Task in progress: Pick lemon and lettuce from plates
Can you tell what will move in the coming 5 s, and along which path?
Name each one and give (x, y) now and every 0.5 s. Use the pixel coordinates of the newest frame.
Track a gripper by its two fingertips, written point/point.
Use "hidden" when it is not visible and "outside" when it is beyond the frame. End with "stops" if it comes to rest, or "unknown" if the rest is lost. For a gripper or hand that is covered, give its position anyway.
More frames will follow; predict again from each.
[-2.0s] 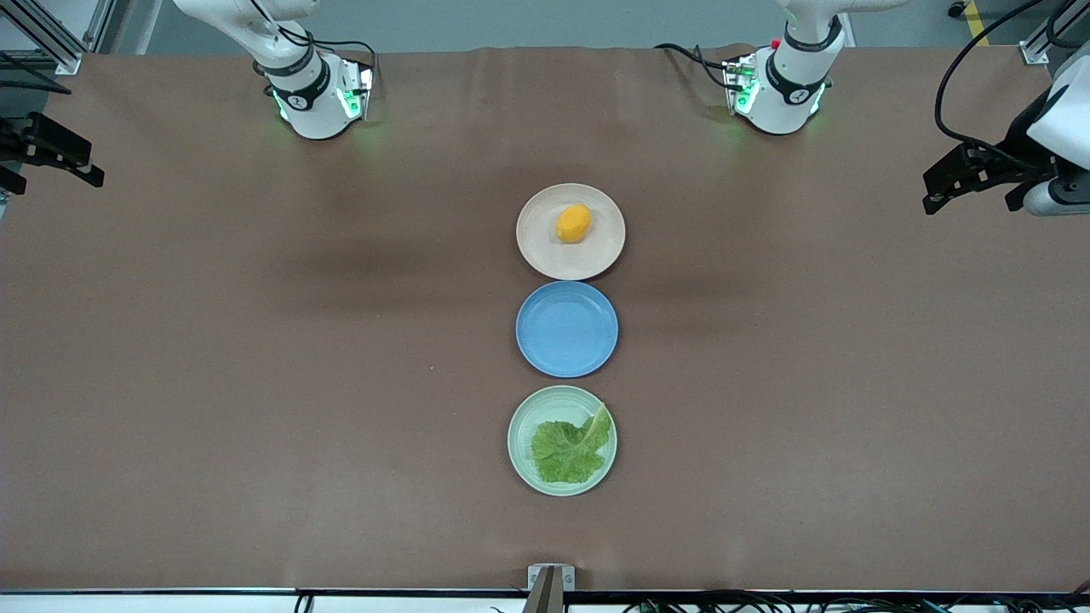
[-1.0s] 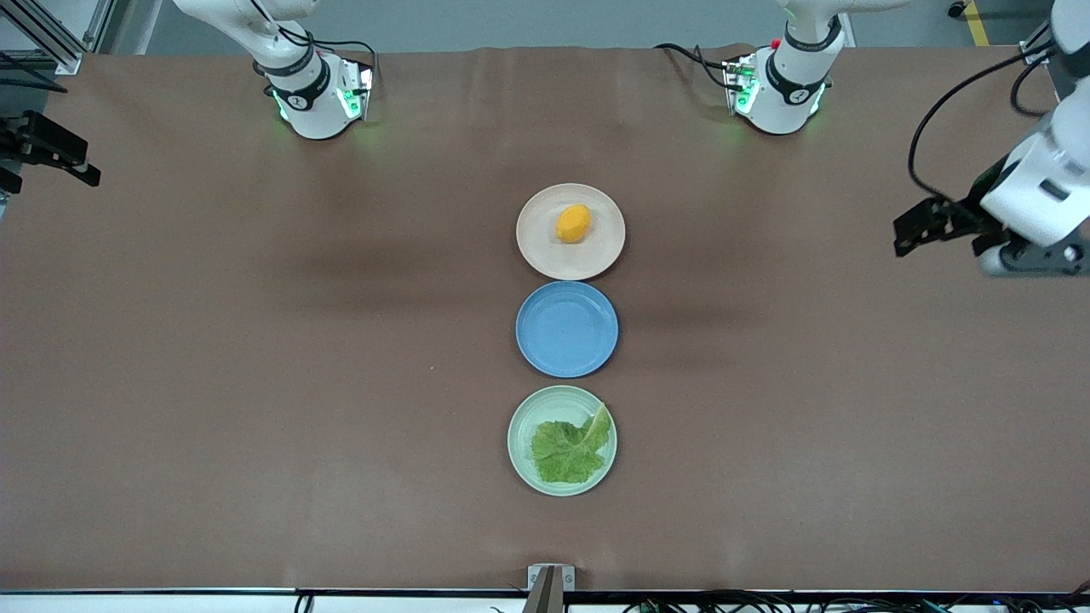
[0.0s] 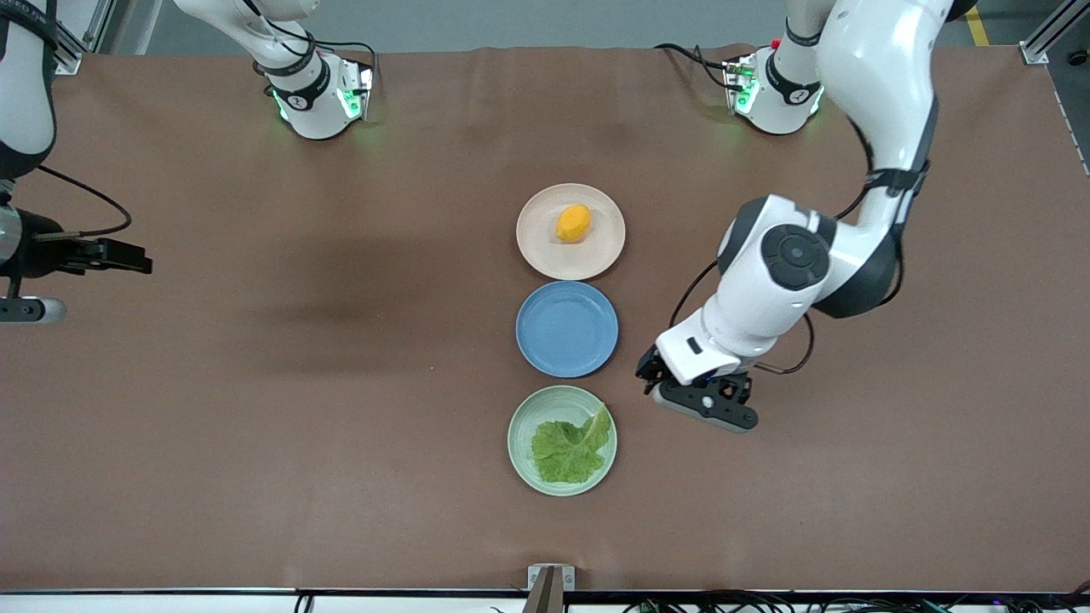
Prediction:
yellow lemon: (574, 223) (574, 223) (574, 223) (574, 223) (574, 223) (574, 223) (574, 223) (571, 230) (512, 272) (393, 315) (310, 345)
green lettuce leaf: (571, 448) (571, 448) (571, 448) (571, 448) (571, 448) (567, 448) (561, 448) (569, 448) (674, 456) (752, 420) (800, 393)
robot's left gripper: (649, 391)/(703, 411) (601, 411)/(646, 435) (569, 414)/(605, 437) (575, 425)/(600, 444) (576, 427)/(597, 443) (579, 431)/(592, 441) (578, 434)/(581, 436) (587, 434)/(588, 436) (693, 437)/(695, 438) (796, 396)/(798, 397) (820, 373)/(822, 373)
robot's right gripper: (87, 268)/(148, 266) (217, 268)/(272, 281) (350, 255)/(397, 279) (472, 235)/(511, 261) (533, 219)/(568, 243) (553, 212)/(586, 234) (560, 214)/(592, 234) (560, 226)/(582, 240) (505, 265)/(532, 278) (359, 325)/(389, 333) (281, 353)/(311, 356)

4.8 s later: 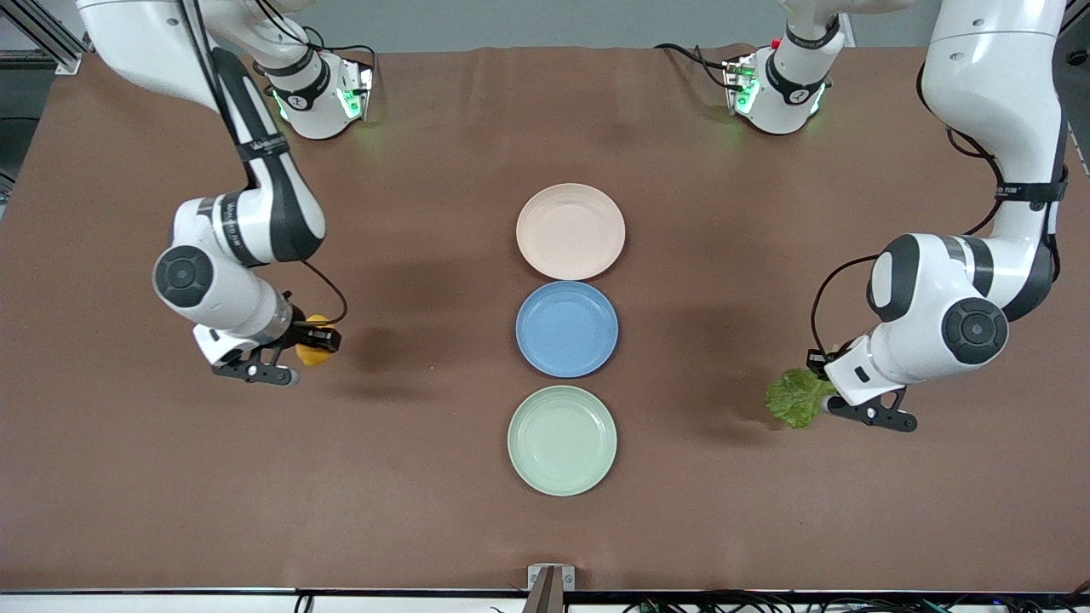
yellow lemon: (313, 342) (304, 350) stops
robot's left gripper: (821, 375)/(823, 376) (819, 366)/(822, 366) (803, 360)/(823, 364) (814, 362)/(863, 372) (852, 350)/(909, 358) (905, 308)/(969, 312) (913, 259)/(985, 263) (907, 237)/(980, 237) (903, 206)/(976, 201) (915, 192)/(989, 188) (909, 193)/(981, 190)
robot's right gripper: (301, 343)/(331, 347) (273, 361)/(302, 363) (283, 360)/(312, 359) (288, 358)/(316, 357) (273, 363)/(318, 361) (216, 351)/(267, 350) (130, 326)/(190, 327) (64, 318)/(128, 322) (67, 293)/(131, 296) (69, 271)/(133, 273) (57, 245)/(122, 246)

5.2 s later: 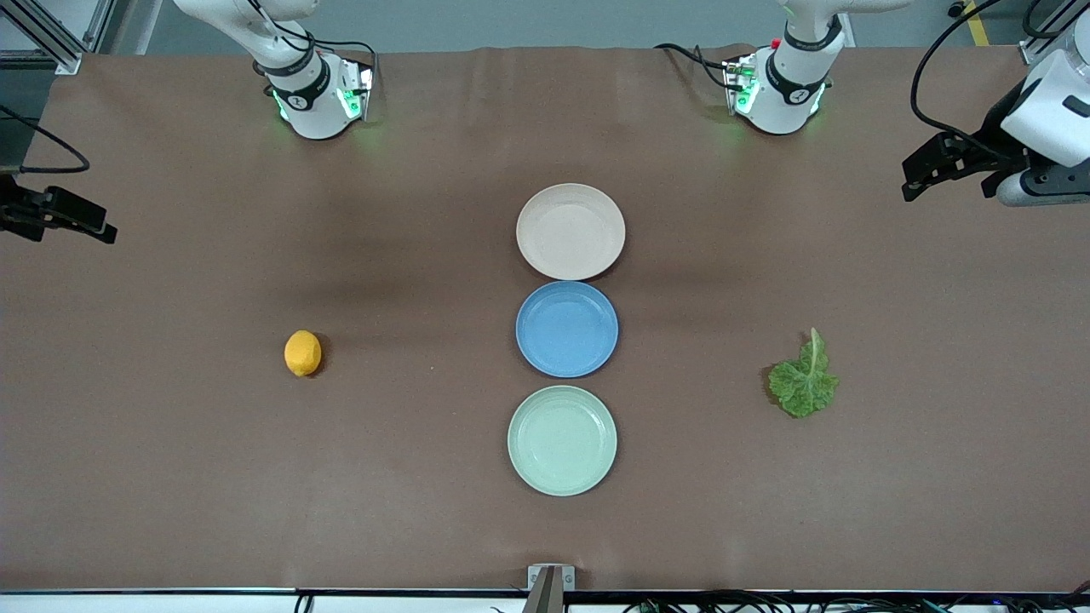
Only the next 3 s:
robot's right gripper: (45, 236)/(112, 237) (20, 206)/(93, 207) (34, 211)/(108, 209) (40, 208)/(111, 206) (38, 208)/(110, 204) (34, 202)/(107, 198) (30, 204)/(104, 199)

